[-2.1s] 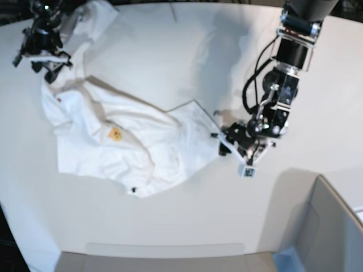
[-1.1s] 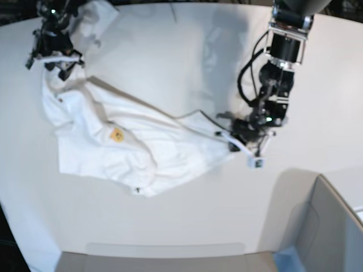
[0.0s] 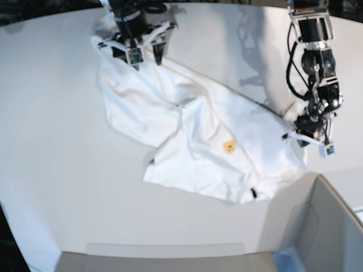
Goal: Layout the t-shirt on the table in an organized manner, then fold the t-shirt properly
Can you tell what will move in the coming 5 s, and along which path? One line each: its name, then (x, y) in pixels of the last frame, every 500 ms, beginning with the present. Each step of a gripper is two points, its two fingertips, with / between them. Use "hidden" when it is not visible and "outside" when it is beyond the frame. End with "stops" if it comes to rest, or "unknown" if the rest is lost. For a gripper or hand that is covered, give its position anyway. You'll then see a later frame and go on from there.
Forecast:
white printed t-shirt: (199, 130) (199, 130) (199, 130) (199, 130) (199, 130) (196, 132) (192, 147) (173, 165) stops
robot's left gripper: (292, 145)/(291, 146) (292, 145)/(291, 145) (292, 142)/(291, 142) (291, 141)/(290, 142) (291, 142)/(290, 142) (291, 143)/(290, 143) (295, 141)/(294, 142) (298, 132)/(297, 132) (298, 134)/(297, 135) (294, 151)/(292, 152) (291, 149)/(289, 150)
robot's right gripper: (154, 68)/(135, 71) (177, 102)/(158, 108) (179, 87)/(161, 92) (183, 95)/(166, 102) (195, 103)/(179, 110) (182, 114)/(180, 115) (141, 193)/(138, 193) (123, 233)/(107, 233) (138, 148)/(110, 149) (126, 106)/(103, 102) (134, 140)/(113, 134)

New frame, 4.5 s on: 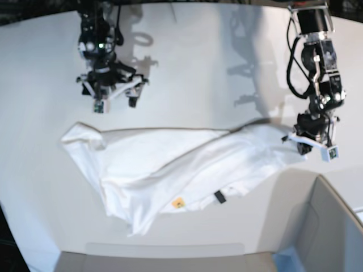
white printed t-shirt: (173, 165) (173, 165) (173, 163) (174, 156) (174, 151) (171, 155) (168, 160) (166, 163) (165, 163) (163, 161) (160, 159)
robot's left gripper: (294, 151)/(292, 152) (291, 149)/(289, 150) (291, 149)/(289, 150) (289, 144)/(287, 145) stops
robot's right gripper: (126, 106)/(103, 102) (134, 140)/(113, 134) (118, 159)/(110, 155) (115, 140)/(113, 139) (99, 171)/(97, 170) (120, 173)/(99, 171) (157, 116)/(137, 127) (146, 139)/(127, 149) (149, 131)/(135, 146) (135, 153)/(131, 158) (142, 143)/(140, 144)

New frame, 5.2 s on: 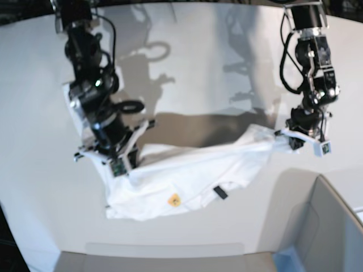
white printed t-shirt: (160, 164) (157, 164) (162, 163) (162, 163) (162, 163) (162, 163) (162, 163) (162, 163) (162, 163) (164, 164) (161, 157)
robot's right gripper: (128, 169)/(126, 169) (117, 207)/(97, 203) (146, 157)/(129, 162) (166, 133)/(151, 142) (154, 122)/(140, 132) (138, 119)/(125, 128) (135, 121)/(135, 121) (117, 127)/(117, 127) (134, 126)/(119, 132) (144, 132)/(130, 138) (135, 115)/(134, 115)

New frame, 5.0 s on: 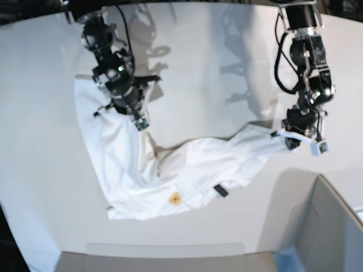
white printed t-shirt: (161, 157) (162, 153) (162, 151) (163, 151) (163, 151) (162, 153) (170, 148) (170, 146) (162, 149) (167, 156) (168, 156)
robot's left gripper: (283, 146)/(281, 147) (283, 145)/(281, 145) (275, 145)/(274, 146) (276, 148)/(274, 149) (276, 144)/(274, 144) (276, 145)/(275, 145) (277, 145)/(275, 146) (274, 155)/(273, 156) (269, 187)/(267, 187) (283, 241)/(281, 242) (275, 245)/(273, 245)
robot's right gripper: (135, 115)/(134, 115) (87, 166)/(86, 166) (52, 147)/(40, 141) (104, 110)/(85, 116) (115, 118)/(101, 132) (112, 134)/(107, 141) (133, 122)/(132, 122) (75, 158)/(75, 158) (94, 151)/(79, 151) (151, 85)/(134, 96) (139, 115)/(120, 124)

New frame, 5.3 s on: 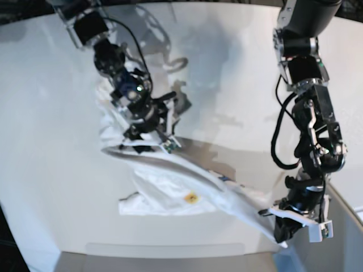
white printed t-shirt: (167, 155) (167, 155) (167, 155) (168, 155) (168, 155) (168, 156) (168, 153) (168, 146) (168, 146) (169, 147) (173, 150)
robot's left gripper: (274, 239)/(271, 239) (275, 239)/(273, 239) (275, 238)/(273, 238) (274, 233)/(271, 233) (274, 233)/(271, 233) (273, 231)/(271, 231) (273, 231)/(271, 231) (273, 231)/(271, 231) (272, 227)/(270, 227) (272, 227)/(270, 227) (271, 217)/(269, 218)
robot's right gripper: (164, 136)/(148, 148) (169, 137)/(151, 143) (160, 146)/(142, 152) (151, 147)/(150, 148) (159, 145)/(149, 149) (156, 154)/(150, 156) (156, 143)/(154, 144) (167, 123)/(157, 126) (162, 125)/(159, 126) (157, 127)/(156, 128) (164, 139)/(163, 139)

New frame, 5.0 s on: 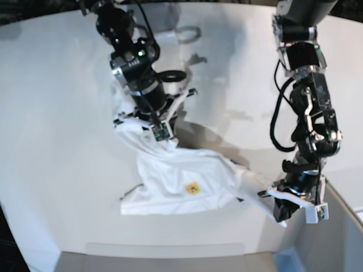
white printed t-shirt: (173, 150) (207, 153) (233, 148) (259, 137) (280, 128) (284, 126) (282, 126) (265, 127) (230, 126) (222, 126) (222, 126)
robot's left gripper: (271, 217)/(269, 218) (330, 199)/(329, 201) outside outside outside outside outside outside outside stops
robot's right gripper: (164, 139)/(163, 139) (132, 189)/(131, 189) outside outside (48, 259)/(47, 259) (246, 127)/(242, 134) (251, 121)/(247, 127) (206, 132)/(201, 135) (160, 149)/(153, 152) (225, 78)/(220, 83) (210, 90)/(200, 98)

